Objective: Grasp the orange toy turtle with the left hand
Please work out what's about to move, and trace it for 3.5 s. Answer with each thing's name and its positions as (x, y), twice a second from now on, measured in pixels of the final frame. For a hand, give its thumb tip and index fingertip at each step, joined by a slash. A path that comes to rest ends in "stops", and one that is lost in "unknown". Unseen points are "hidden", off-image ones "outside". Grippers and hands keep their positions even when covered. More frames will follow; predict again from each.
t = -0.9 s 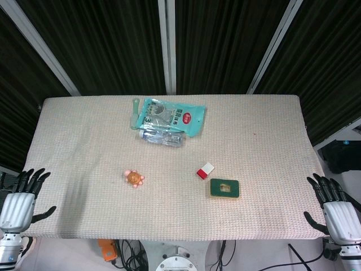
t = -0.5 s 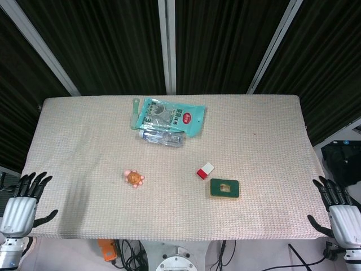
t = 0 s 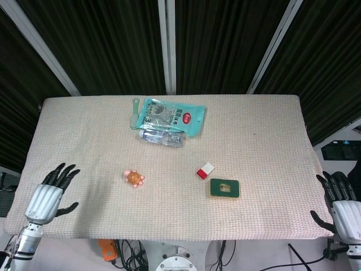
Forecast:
left robot hand: (77, 203)/(80, 170) (122, 191)/(133, 168) (128, 187)/(136, 171) (130, 185)/(135, 175) (132, 185)/(135, 175) (130, 187)/(138, 170) (130, 185)/(137, 172) (133, 184)/(135, 175)
right robot hand: (311, 212)/(317, 176) (315, 212)/(320, 176) (320, 211)/(327, 175) stops

